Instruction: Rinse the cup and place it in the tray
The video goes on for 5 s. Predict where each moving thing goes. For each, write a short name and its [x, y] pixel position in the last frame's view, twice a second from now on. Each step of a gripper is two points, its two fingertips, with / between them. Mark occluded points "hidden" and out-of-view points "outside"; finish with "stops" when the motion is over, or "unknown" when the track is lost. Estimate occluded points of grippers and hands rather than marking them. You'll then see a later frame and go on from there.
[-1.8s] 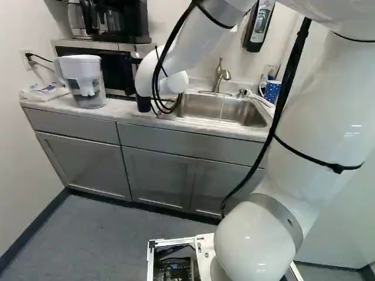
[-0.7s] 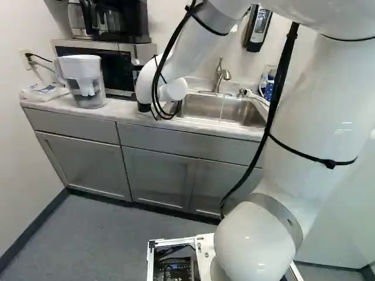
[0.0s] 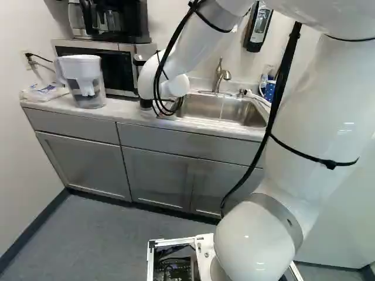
robot gripper: [146, 83]/[162, 84] [153, 76]/[169, 78] [162, 71]/[178, 73] [171, 69]/[186, 71] [179, 69]/[195, 71] [188, 70]/[204, 72] [195, 75]/[211, 76] [201, 80]/[216, 81] [206, 84]/[221, 86] [210, 88]/[226, 90] [215, 91]/[231, 93]

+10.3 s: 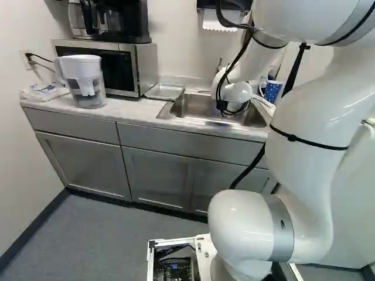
robot gripper: [217, 91]/[233, 93] [217, 91]/[233, 93] [217, 91]/[233, 93] [217, 91]/[233, 93] [217, 91]/[233, 93] [214, 92]/[230, 93] [210, 92]/[226, 94] [205, 87]/[221, 89] [200, 83]/[216, 84] [195, 78]/[211, 80] [193, 73]/[209, 75]

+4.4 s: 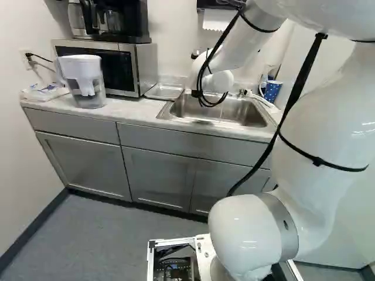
robot gripper: [196, 79]/[212, 81] [193, 74]/[209, 76] [191, 69]/[207, 71] [191, 66]/[206, 68] [191, 65]/[207, 69] [193, 64]/[207, 71] [195, 63]/[206, 73] [197, 62]/[205, 75] [200, 63]/[204, 77] [203, 64]/[202, 79] [207, 67]/[200, 81]

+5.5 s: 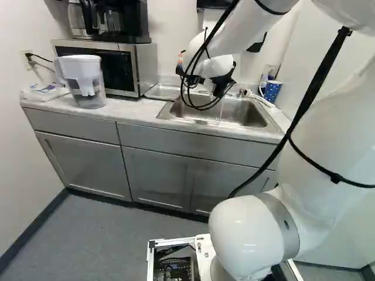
robot gripper: [211, 70]/[199, 81] [211, 70]/[199, 81] [211, 70]/[199, 81] [211, 70]/[199, 81] [211, 70]/[199, 81] [208, 68]/[201, 80] [204, 65]/[202, 79] [201, 63]/[204, 78] [199, 62]/[205, 76] [196, 62]/[206, 75] [194, 63]/[206, 73]

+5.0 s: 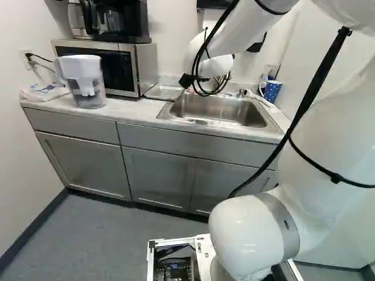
robot gripper: [194, 63]/[206, 73] [192, 64]/[207, 70] [191, 65]/[207, 68] [189, 66]/[205, 68] [185, 65]/[201, 67] [178, 64]/[194, 66] [171, 64]/[186, 66] [166, 65]/[180, 67] [164, 70]/[178, 72] [163, 75]/[177, 76] [162, 78]/[176, 80]

